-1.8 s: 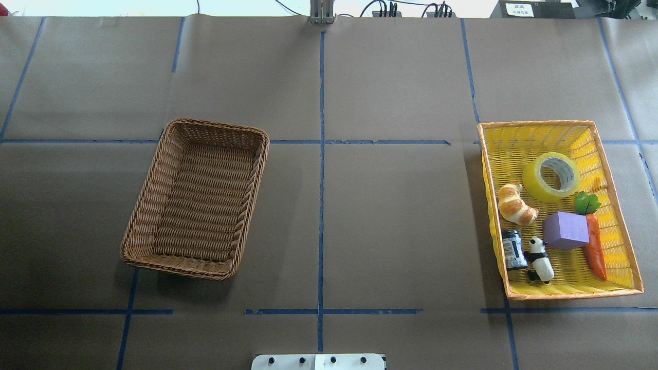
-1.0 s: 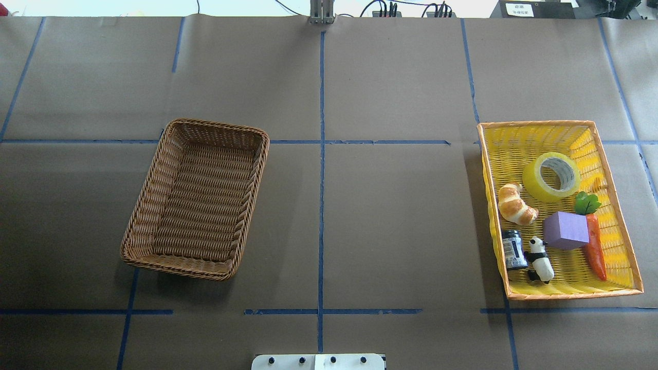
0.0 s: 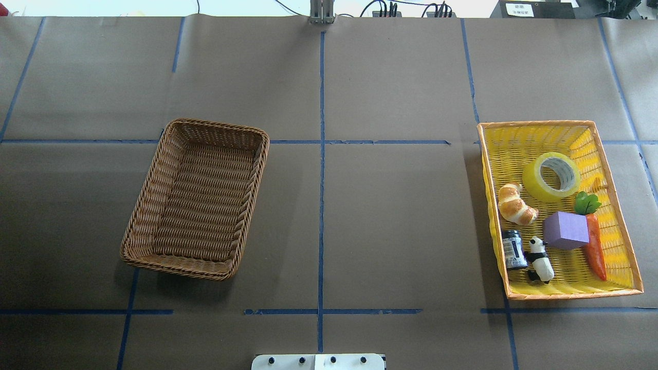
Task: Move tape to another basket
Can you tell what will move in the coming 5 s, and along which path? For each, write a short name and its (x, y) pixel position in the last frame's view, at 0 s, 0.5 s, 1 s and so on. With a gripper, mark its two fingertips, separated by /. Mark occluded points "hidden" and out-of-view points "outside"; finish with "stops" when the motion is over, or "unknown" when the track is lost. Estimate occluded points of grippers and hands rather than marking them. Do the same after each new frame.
yellow tape roll: (551, 177) (551, 177) (551, 177) (551, 177) (551, 177) (551, 177) (551, 177) (551, 177) (550, 172) (549, 159) (532, 141)
robot's right gripper: outside outside (605, 136)/(643, 137) (578, 152)/(617, 151) (555, 164)/(591, 163) (552, 170)/(587, 169) (551, 174)/(586, 173) (551, 175)/(581, 174) (559, 174)/(567, 174) (566, 157)/(573, 157) (547, 143)/(554, 144)

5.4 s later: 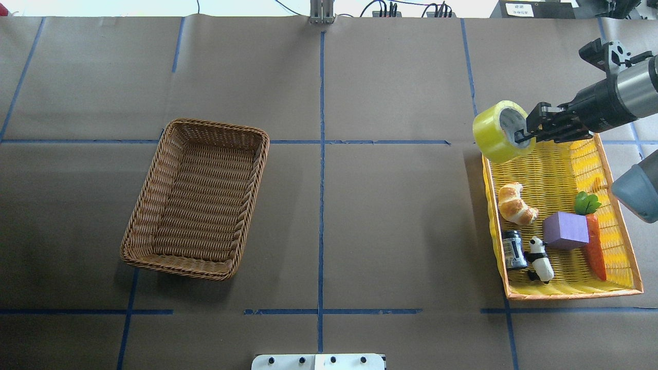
yellow tape roll: (504, 132) (444, 134) (382, 152) (341, 172) (300, 197) (279, 219) (266, 234) (266, 234) (266, 235) (265, 241) (259, 259)
robot's left gripper: outside outside/(30, 116) (78, 121)/(100, 98) (130, 135)/(140, 100) (167, 165)/(168, 119) (201, 195)/(204, 144) (232, 218)/(232, 164) (262, 239)/(264, 182) (278, 243)/(279, 192) (282, 236)/(283, 204) (285, 228)/(286, 215)
robot's right gripper: (516, 139)/(522, 141) (457, 144)/(462, 148) (392, 164)/(396, 169) (349, 184)/(353, 190) (311, 210)/(315, 216) (283, 240)/(288, 246) (279, 245)/(284, 251) (278, 247)/(283, 252) (278, 248)/(282, 253) (277, 248)/(282, 254) (277, 243)/(291, 259)

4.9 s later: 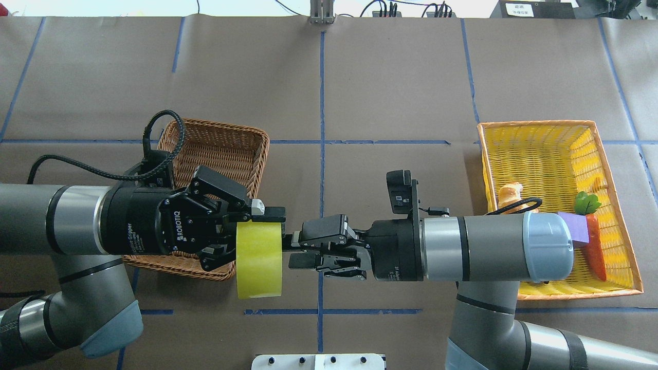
yellow tape roll: (259, 259) (258, 261) (236, 236) (217, 209) (208, 205) (199, 207) (191, 211) (187, 214) (194, 213) stops
robot's left gripper: (285, 229)/(285, 214) (285, 229)/(285, 217) (265, 209)/(265, 197) (240, 182)/(242, 171) (237, 187)/(242, 180) (220, 193)/(227, 189) (218, 208)/(226, 205) (207, 211)/(215, 210) (198, 208)/(220, 206) (165, 191)/(206, 187) (90, 157)/(135, 160)
robot's right gripper: (277, 244)/(289, 258) (280, 236)/(301, 263) (285, 232)/(305, 259) (335, 169)/(355, 197) (393, 130)/(423, 149) (454, 124)/(488, 132) (536, 117)/(572, 114) (605, 120)/(641, 110) (629, 124)/outside outside outside

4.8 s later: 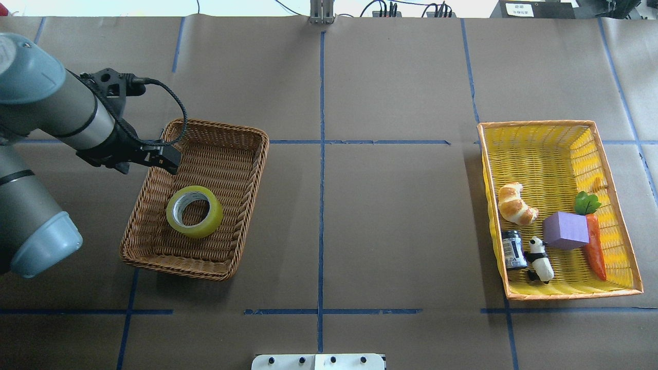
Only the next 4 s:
robot's left gripper: (130, 170)/(174, 171) (10, 145)/(55, 149) outside outside outside stops

